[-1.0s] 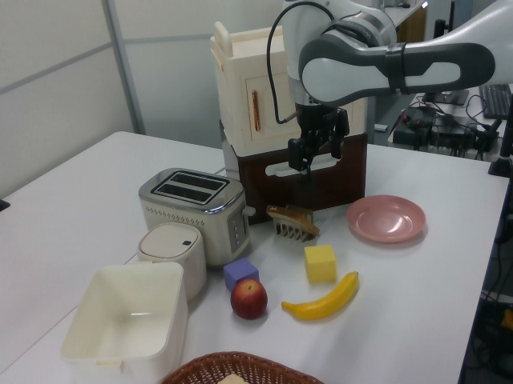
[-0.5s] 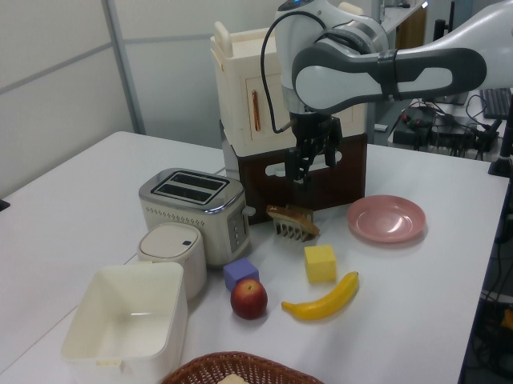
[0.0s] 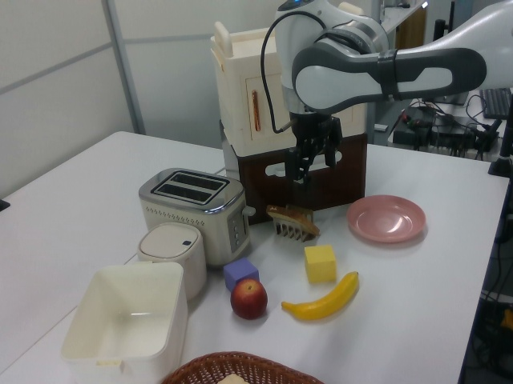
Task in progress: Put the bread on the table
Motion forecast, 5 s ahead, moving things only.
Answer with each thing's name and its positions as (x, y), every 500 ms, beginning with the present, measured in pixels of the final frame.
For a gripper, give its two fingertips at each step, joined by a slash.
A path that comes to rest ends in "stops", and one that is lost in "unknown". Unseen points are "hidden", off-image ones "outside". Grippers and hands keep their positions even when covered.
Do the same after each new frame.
gripper: (331, 167)/(305, 189) (323, 192)/(298, 214) (282, 245)/(258, 273) (270, 295)/(247, 331) (246, 346)/outside (253, 360)/outside (252, 369)/outside (256, 369)/outside (256, 368)/outside (256, 370)/outside (258, 376)/outside

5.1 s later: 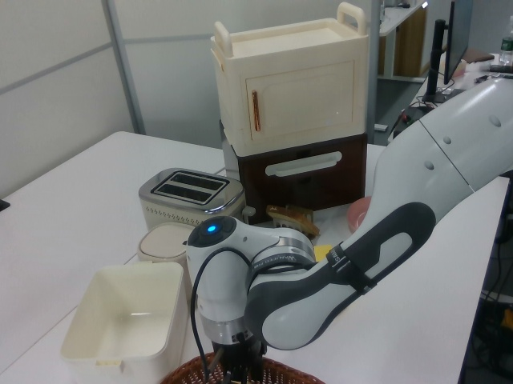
bread roll: hidden hidden (234, 349) (248, 296) (251, 328) (261, 338) stops
gripper: (257, 380)/outside outside (231, 340)/(228, 345) (247, 286)/(244, 289) (258, 276)/(241, 293) (268, 266)/(240, 294) (312, 178)/(281, 198) (333, 141)/(302, 159) (337, 141)/(305, 157) (327, 150)/(295, 162) (323, 158)/(293, 171)

